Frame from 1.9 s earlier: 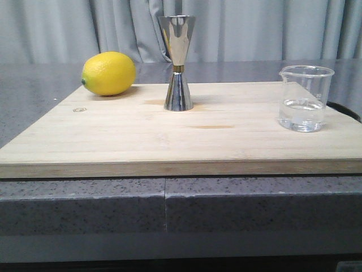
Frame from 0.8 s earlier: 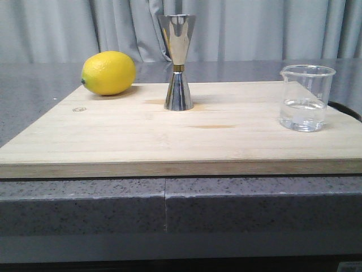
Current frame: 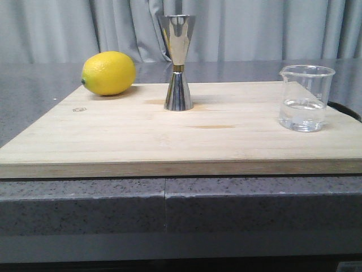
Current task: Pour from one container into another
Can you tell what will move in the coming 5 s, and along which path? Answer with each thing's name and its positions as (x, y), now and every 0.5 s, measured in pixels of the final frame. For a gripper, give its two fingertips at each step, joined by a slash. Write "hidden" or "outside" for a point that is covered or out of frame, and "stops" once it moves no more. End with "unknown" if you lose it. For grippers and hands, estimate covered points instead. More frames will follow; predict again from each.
robot's left gripper: outside outside outside outside outside outside (45, 42)/(57, 37) (86, 50)/(92, 49) (129, 55)/(138, 58) (178, 63)/(188, 68) (197, 61)/(206, 66)

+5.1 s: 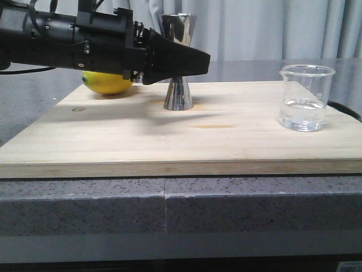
steel double-cone jigger: (179, 62) (179, 61) (181, 61) (181, 54) (181, 42) stops
robot's left gripper: (200, 61)/(210, 65) (201, 67)/(208, 70) (202, 66)/(207, 68) (203, 58)/(208, 60) (203, 39)/(208, 39) stops
robot's right gripper: outside outside outside outside outside outside outside (321, 60)/outside (297, 84)/(340, 78) (268, 94)/(308, 87) (265, 99)/(297, 92)

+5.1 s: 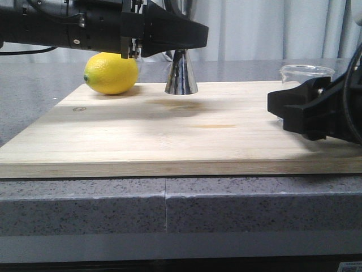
small clear glass beaker: (304, 98) (306, 59) hidden hidden hidden hidden hidden hidden hidden hidden hidden
robot's right gripper: (267, 98)/(295, 92) (280, 75)/(308, 72) outside outside outside outside outside outside outside outside outside

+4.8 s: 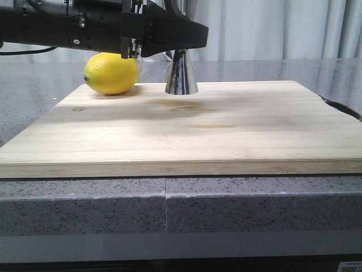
robot's right gripper: outside outside outside outside outside outside outside outside outside outside (290, 10)/(314, 2)

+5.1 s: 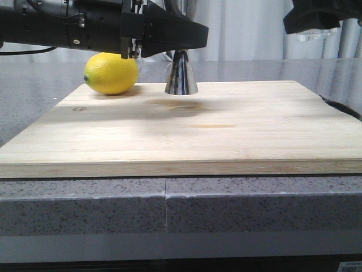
steel double-cone jigger: (181, 41) (181, 41) (181, 41) (181, 41) (181, 41) (181, 41) (181, 41) (181, 41) (181, 41) (181, 46) (181, 64)
small clear glass beaker: (313, 13) (302, 42) (291, 76) (287, 76) stops
robot's left gripper: (203, 39)/(208, 39) (203, 39)/(208, 39) (203, 39)/(208, 39) (203, 39)/(208, 39) (203, 39)/(208, 39) (203, 39)/(208, 39) (203, 39)/(208, 39) (203, 39)/(208, 39) (203, 39)/(208, 39) (203, 39)/(208, 39) (202, 73)/(207, 73)
robot's right gripper: (289, 20)/(312, 13) (282, 37)/(300, 34) (269, 81)/(284, 75) (262, 80)/(277, 74) (262, 61)/(287, 55) (301, 19)/(335, 19) outside outside stops

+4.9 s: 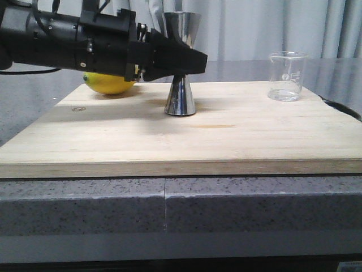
robot's left gripper: (202, 66)/(207, 67) (202, 75)/(207, 75) (199, 74)/(210, 75) (185, 66)/(198, 70) (102, 24)/(114, 33) outside outside stops

